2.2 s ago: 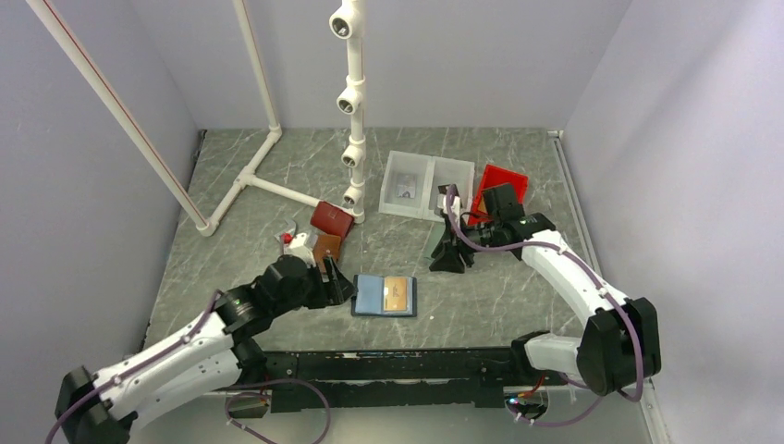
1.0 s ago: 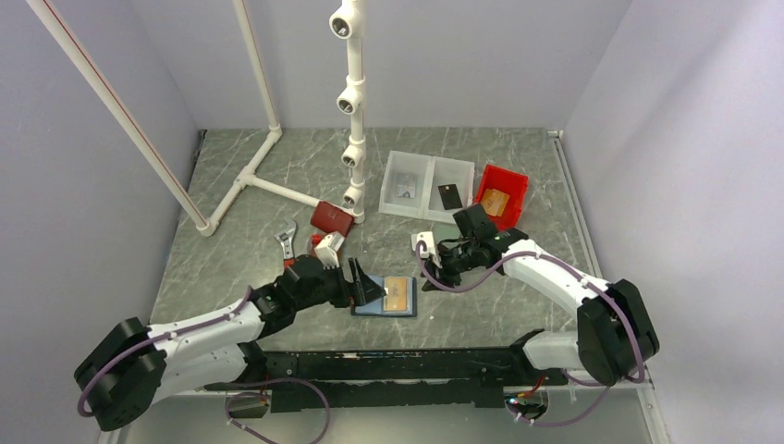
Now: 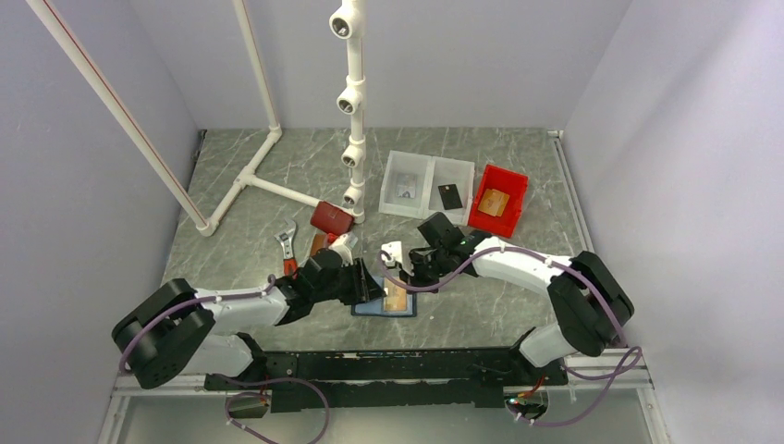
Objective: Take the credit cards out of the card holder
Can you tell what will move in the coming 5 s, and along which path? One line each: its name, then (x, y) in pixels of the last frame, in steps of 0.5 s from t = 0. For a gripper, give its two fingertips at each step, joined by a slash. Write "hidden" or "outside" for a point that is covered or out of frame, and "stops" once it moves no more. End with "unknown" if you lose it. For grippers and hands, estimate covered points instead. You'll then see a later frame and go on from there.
gold credit card: (396, 294) (395, 294) (391, 294) (389, 293) (387, 292) (375, 296) (364, 301) (371, 303) (387, 300) (393, 300) (406, 282)
robot's left gripper: (377, 294)/(385, 293) (378, 294)/(386, 293) (378, 291)/(385, 290) (378, 292)/(382, 290) (378, 290)/(378, 290) (366, 291)/(366, 291) (355, 300)/(355, 300) (362, 299)/(362, 299) (380, 293)/(380, 293) (388, 297)/(388, 297) (365, 285)/(383, 293)
robot's right gripper: (407, 292)/(407, 292) (406, 291)/(406, 291) (401, 289)/(401, 289) (399, 290)/(399, 290) (400, 289)/(400, 289) (403, 290)/(403, 290) (407, 290)/(408, 289) (411, 287)/(411, 273) (407, 299)/(403, 280) (404, 295)/(403, 290) (410, 283)/(410, 283)

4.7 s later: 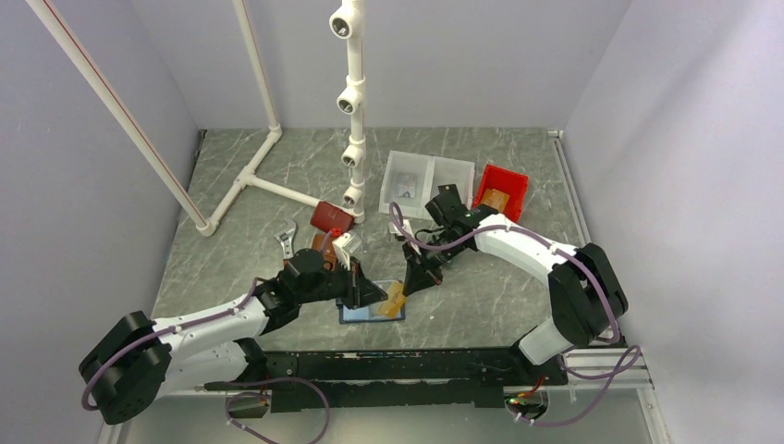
gold credit card: (392, 300) (416, 269) (458, 233) (490, 203) (494, 201) (494, 201) (492, 202) (495, 207) stops
robot's left gripper: (386, 295)/(387, 295) (348, 285)/(371, 291) (331, 296)/(355, 299) (328, 301)/(353, 303) (327, 303)/(352, 304) (325, 303)/(350, 305) (325, 304)/(350, 305) (327, 300)/(354, 300) (337, 288)/(365, 290) (349, 280)/(377, 280) (357, 274)/(384, 272)
robot's right gripper: (404, 293)/(404, 293) (426, 266)/(426, 266) (474, 235)/(474, 235) (502, 205)/(502, 205) (506, 200)/(506, 200) (506, 200)/(506, 200) (504, 201)/(504, 201) (506, 205)/(510, 202) (501, 184)/(507, 179) (481, 190)/(486, 185) (479, 197)/(485, 190)

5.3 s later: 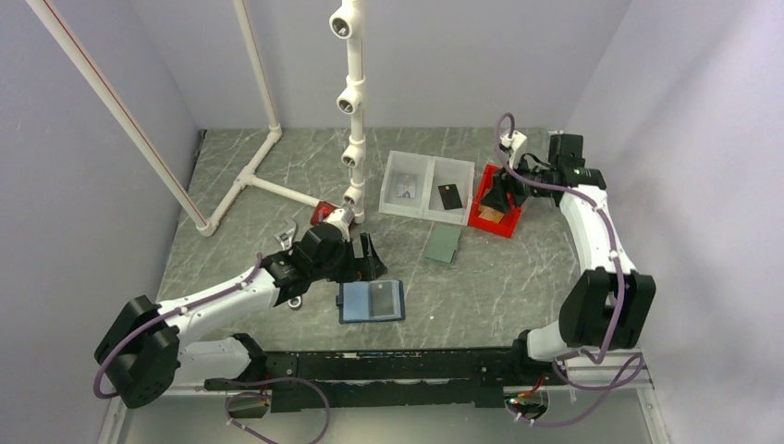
robot's left gripper: (357, 271)/(385, 270) (354, 275)/(381, 271) (343, 287)/(370, 278) (336, 287)/(365, 279) (327, 269)/(360, 270) (320, 245)/(353, 260) (304, 241)/(338, 258) (300, 243)/(334, 258) stops
robot's right gripper: (481, 201)/(491, 189) (490, 207)/(505, 191) (488, 206)/(503, 190) (487, 208)/(501, 192) (487, 209)/(501, 193) (486, 209)/(500, 194) (486, 210)/(500, 194) (486, 211)/(500, 196) (485, 214)/(498, 200) stops

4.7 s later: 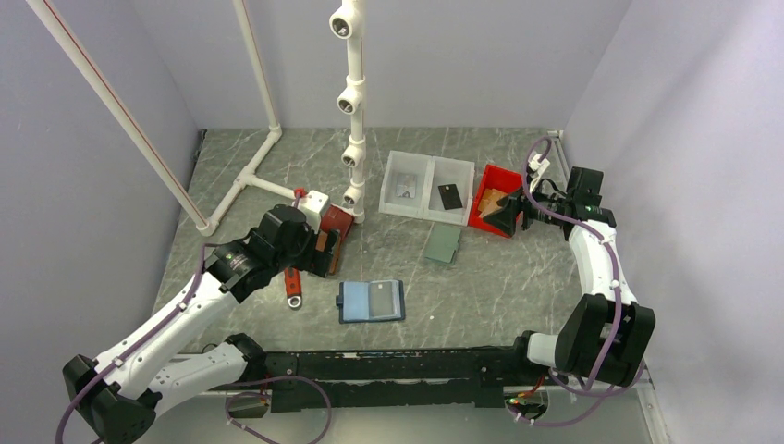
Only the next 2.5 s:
robot's left gripper: (297, 242)/(331, 256) (301, 244)/(335, 259) (310, 252)/(342, 261) (291, 226)/(328, 235) (279, 226)/(316, 235) (279, 226)/(316, 235)
robot's right gripper: (484, 218)/(497, 203) (484, 219)/(496, 204) (486, 215)/(506, 195) (520, 176)/(552, 175) (526, 168)/(556, 173) (528, 168)/(557, 174)

